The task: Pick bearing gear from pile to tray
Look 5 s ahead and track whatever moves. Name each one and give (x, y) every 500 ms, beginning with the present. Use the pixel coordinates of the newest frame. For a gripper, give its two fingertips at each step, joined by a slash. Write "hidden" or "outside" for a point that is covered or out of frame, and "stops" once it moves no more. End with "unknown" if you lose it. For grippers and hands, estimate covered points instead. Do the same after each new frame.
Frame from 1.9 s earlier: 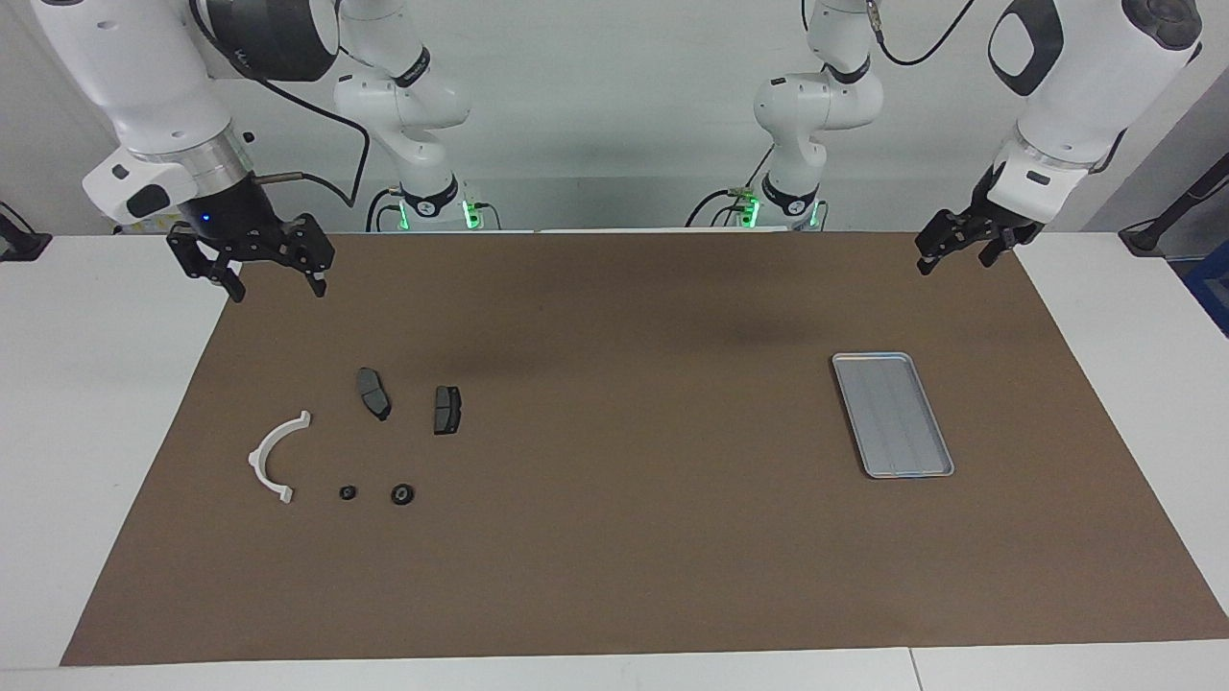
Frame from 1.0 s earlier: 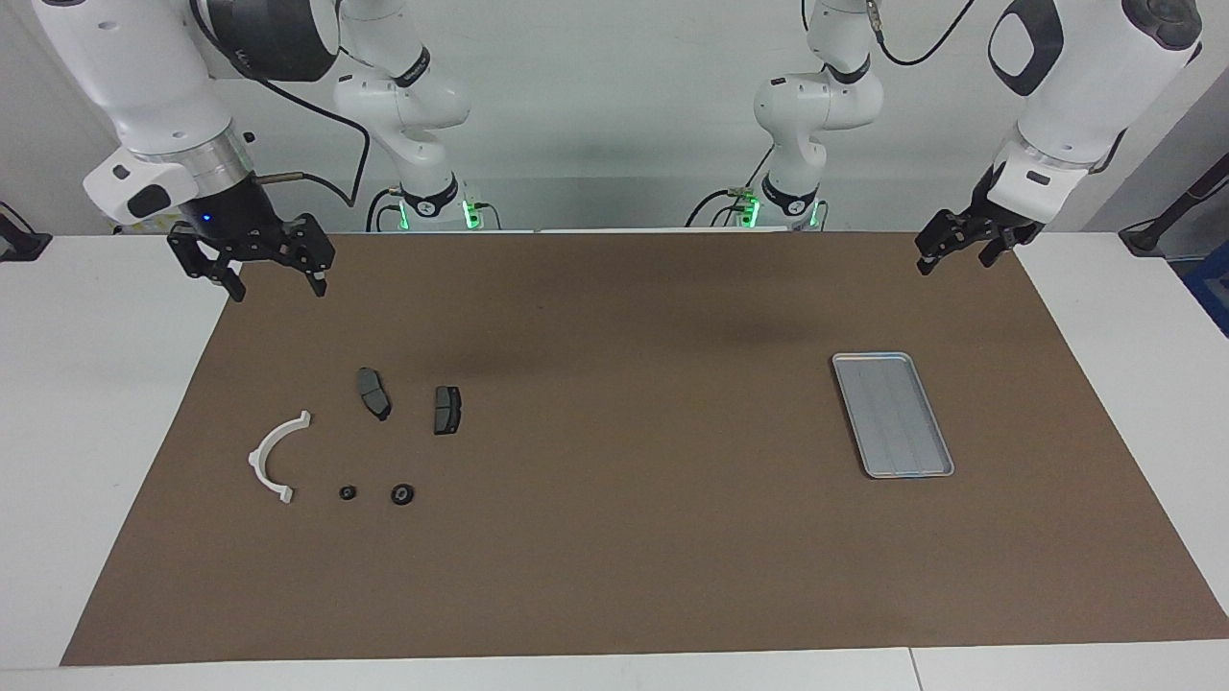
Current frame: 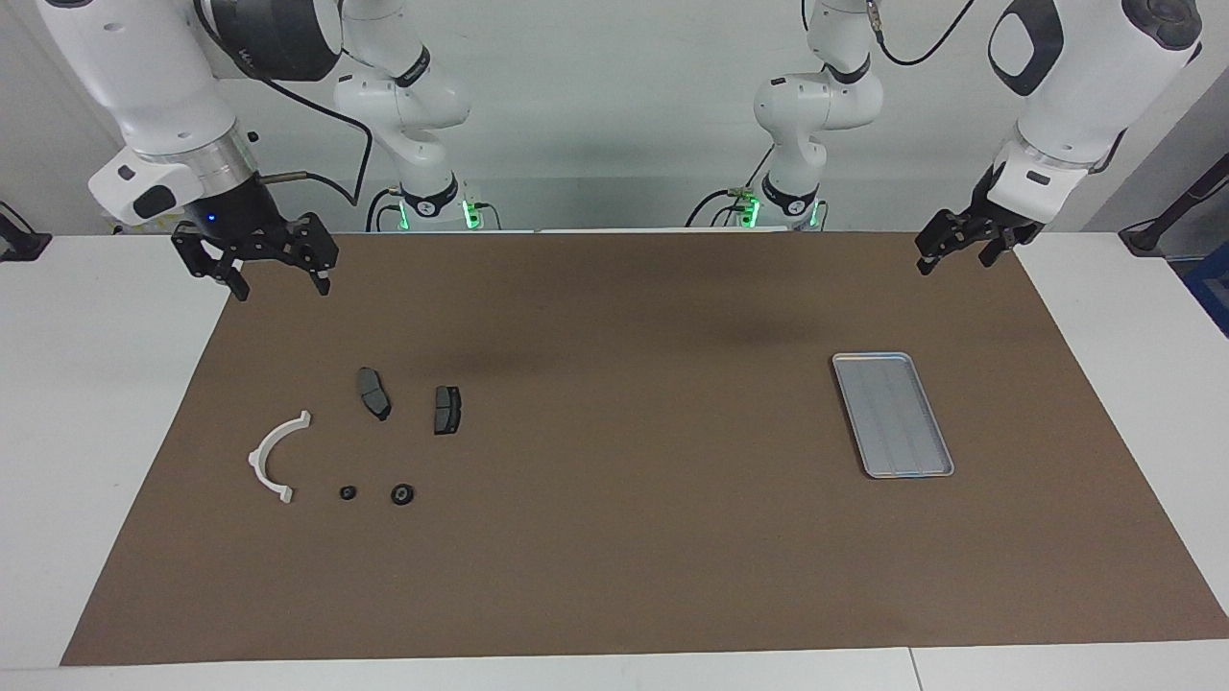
robot's right gripper: (247, 295)/(322, 290) (248, 297)/(323, 292) (285, 350)/(355, 344) (343, 420)/(408, 416) (360, 476)/(421, 472) (366, 500)/(425, 496) (370, 502)/(427, 498) (373, 490)/(425, 488) (375, 491)/(422, 489) (377, 492)/(421, 490) (388, 494)/(413, 493)

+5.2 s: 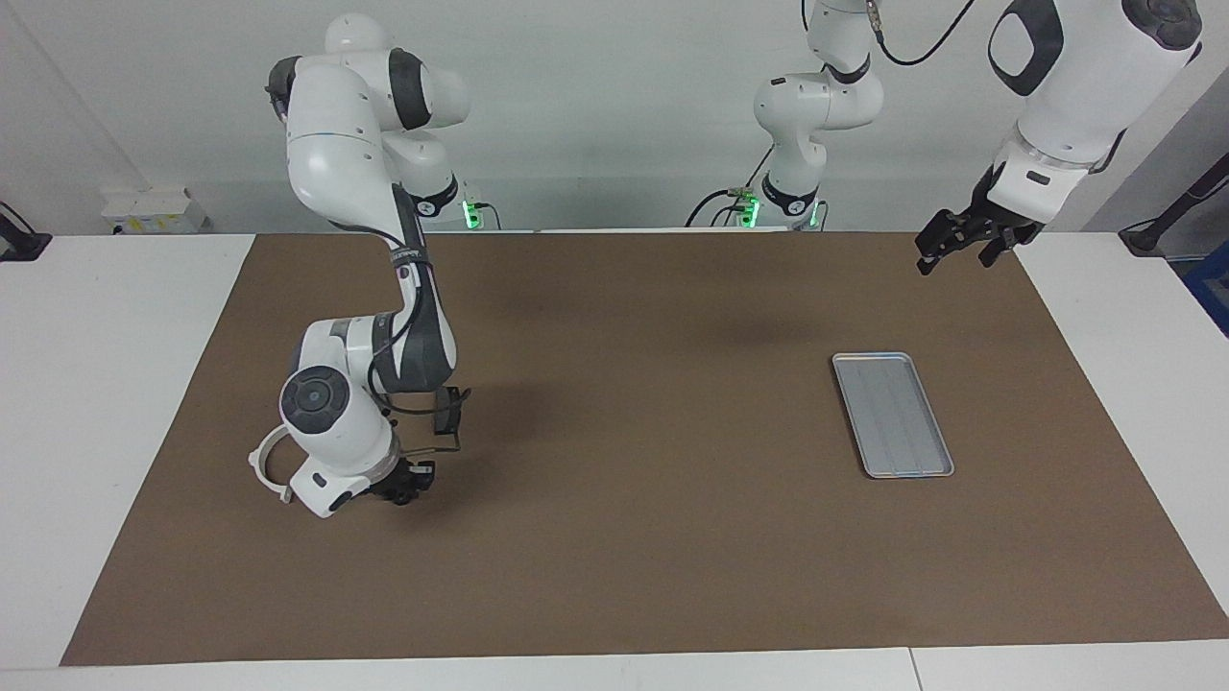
larger black bearing gear: (401, 493) (394, 491) (425, 439) (540, 388) (631, 359) (670, 371) (678, 392) stops
robot's right gripper: (390, 495)/(412, 493) (384, 490)/(406, 488) (408, 431)/(432, 430) (529, 383)/(552, 388) (629, 352)/(649, 361) (668, 372)/(685, 383) (671, 390)/(687, 401) (672, 396)/(688, 406) (664, 389)/(700, 412) (601, 378)/(654, 401) (469, 393)/(530, 407)

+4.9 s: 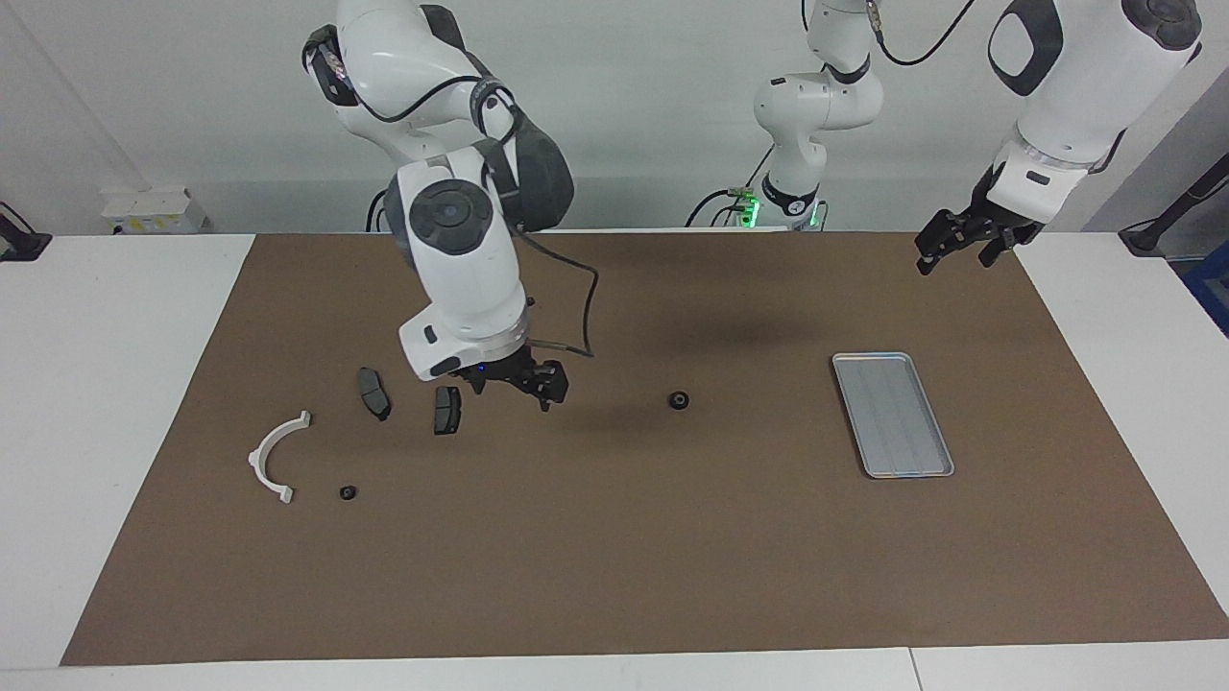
larger black bearing gear: (678, 399) (678, 399) (678, 399) (678, 399) (678, 399) (678, 399) (709, 392) (791, 374) (869, 362) (885, 375) (883, 380)
robot's left gripper: (928, 269)/(985, 261) (901, 276)/(958, 266) (760, 341)/(808, 321) (670, 401)/(711, 379) (664, 411)/(700, 391) (666, 410)/(695, 394) (677, 406)/(692, 397) (798, 373)/(814, 365) (879, 369)/(897, 365) (881, 377)/(899, 377) (876, 382)/(894, 382)
robot's right gripper: (483, 390)/(543, 405) (384, 413)/(449, 416) (351, 453)/(412, 450) (331, 480)/(391, 474) (311, 491)/(369, 483) (309, 494)/(362, 487) (311, 496)/(358, 490) (319, 487)/(360, 483) (319, 491)/(360, 487) (324, 492)/(354, 489) (329, 493)/(347, 491)

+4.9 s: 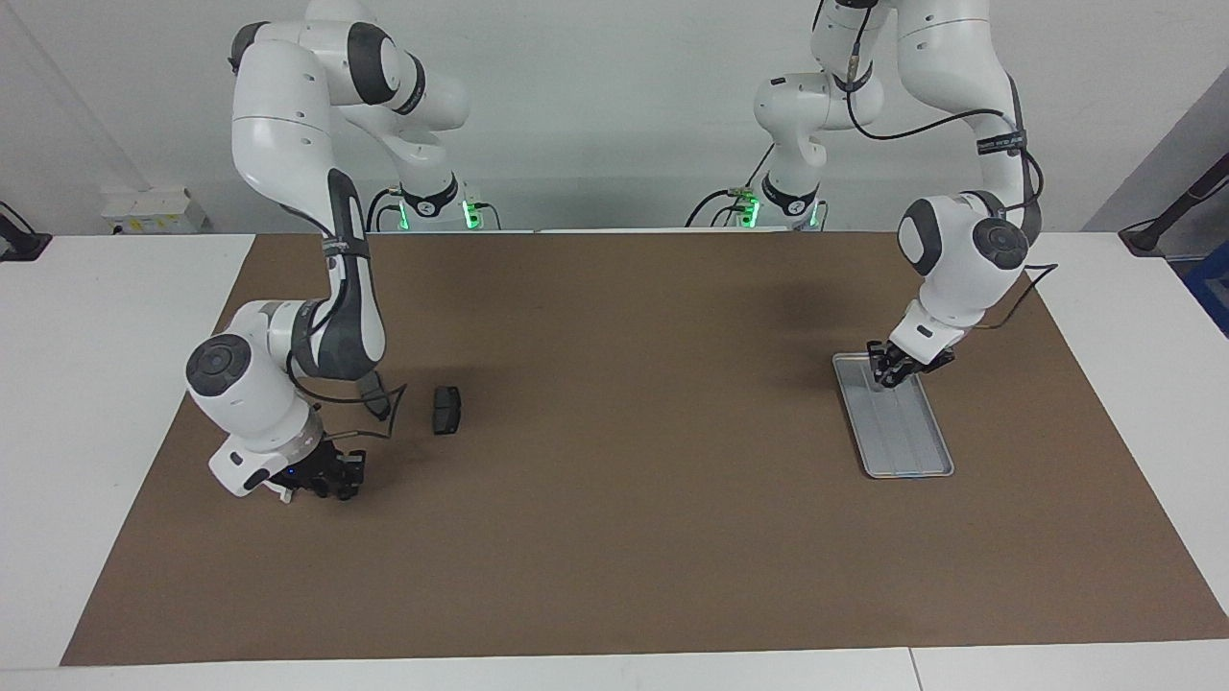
smaller black bearing gear: (348, 491) (348, 481) (360, 464) (461, 407) (594, 367) (669, 371) (678, 388) stops
robot's left gripper: (876, 381)/(895, 381) (872, 384)/(890, 385) (863, 382)/(909, 382) (873, 380)/(923, 377) (883, 363)/(933, 357) (878, 363)/(927, 356) (875, 363)/(925, 356) (874, 364)/(923, 356) (871, 364)/(919, 355) (829, 371)/(876, 356) (693, 378)/(736, 355)
robot's right gripper: (327, 493)/(349, 491) (331, 493)/(345, 491) (352, 463)/(367, 462) (453, 396)/(469, 398) (590, 358)/(604, 364) (666, 366)/(677, 373) (675, 385)/(685, 392) (677, 392)/(687, 399) (671, 387)/(697, 404) (612, 379)/(664, 404) (426, 351)/(494, 353)

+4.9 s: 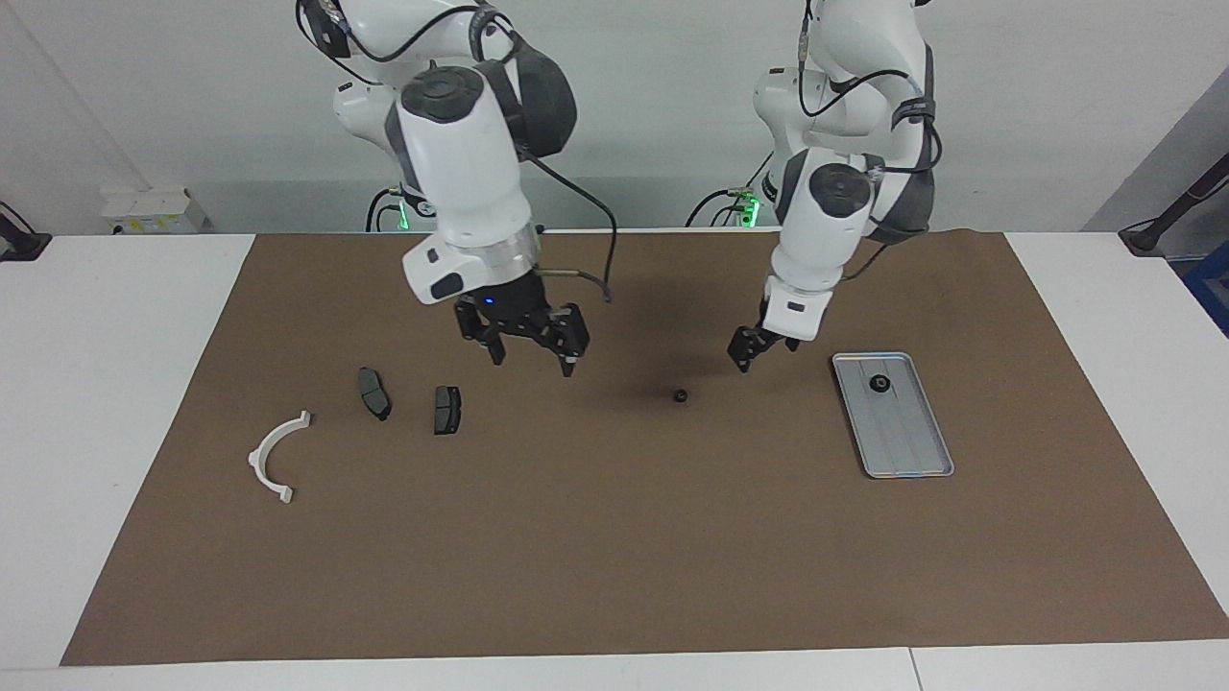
smaller black bearing gear: (680, 395) (680, 395) (680, 395) (684, 396) (697, 399) (803, 393) (875, 402) (885, 417) stops
robot's left gripper: (707, 374)/(750, 352) (660, 407)/(696, 387) (660, 410)/(694, 391) (668, 411)/(693, 396) (687, 404)/(697, 398) (810, 394)/(822, 389) (892, 409)/(904, 405) (885, 426)/(897, 423) (886, 428)/(898, 425) (883, 429)/(906, 423) (906, 383)/(953, 368)
robot's right gripper: (448, 354)/(515, 358) (321, 321)/(395, 312) (275, 297)/(349, 288) (256, 283)/(330, 278) (239, 268)/(314, 265) (237, 266)/(311, 264) (241, 268)/(315, 267) stops

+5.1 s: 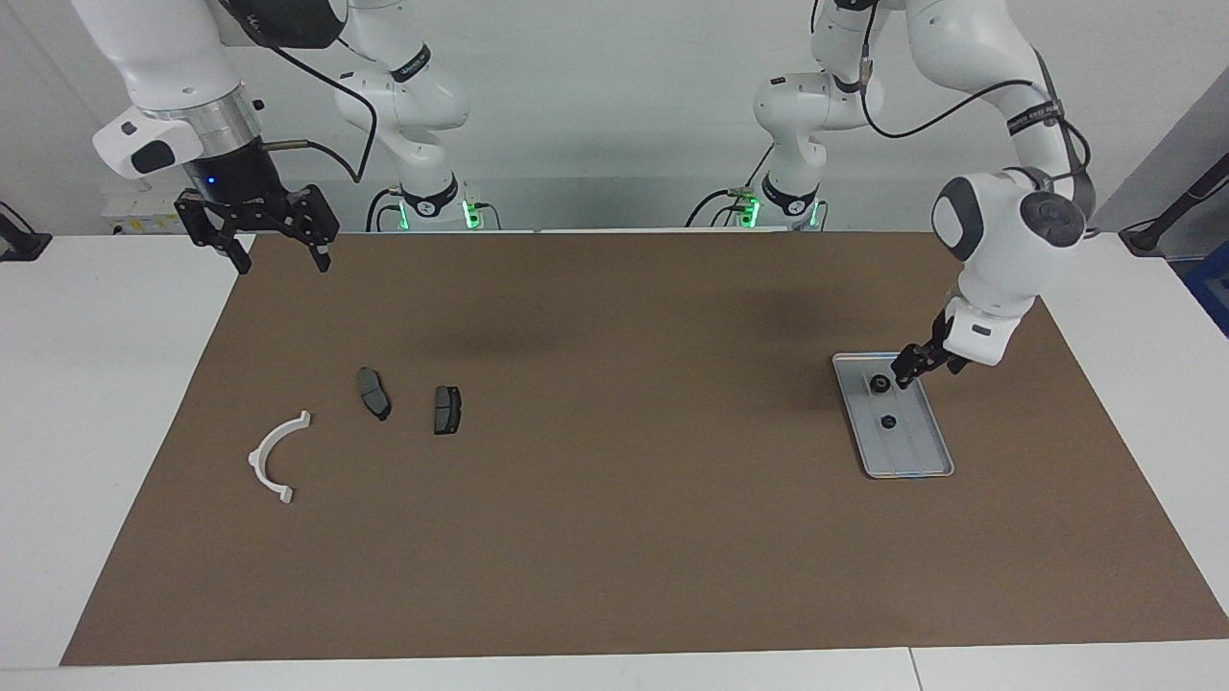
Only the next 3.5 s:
robot's left gripper: (911, 365)/(959, 350) (925, 297)/(975, 281) (922, 290)/(973, 275) (926, 306)/(982, 293) (927, 305)/(983, 293) (928, 297)/(985, 286) (925, 280)/(986, 273) (925, 281)/(987, 274)

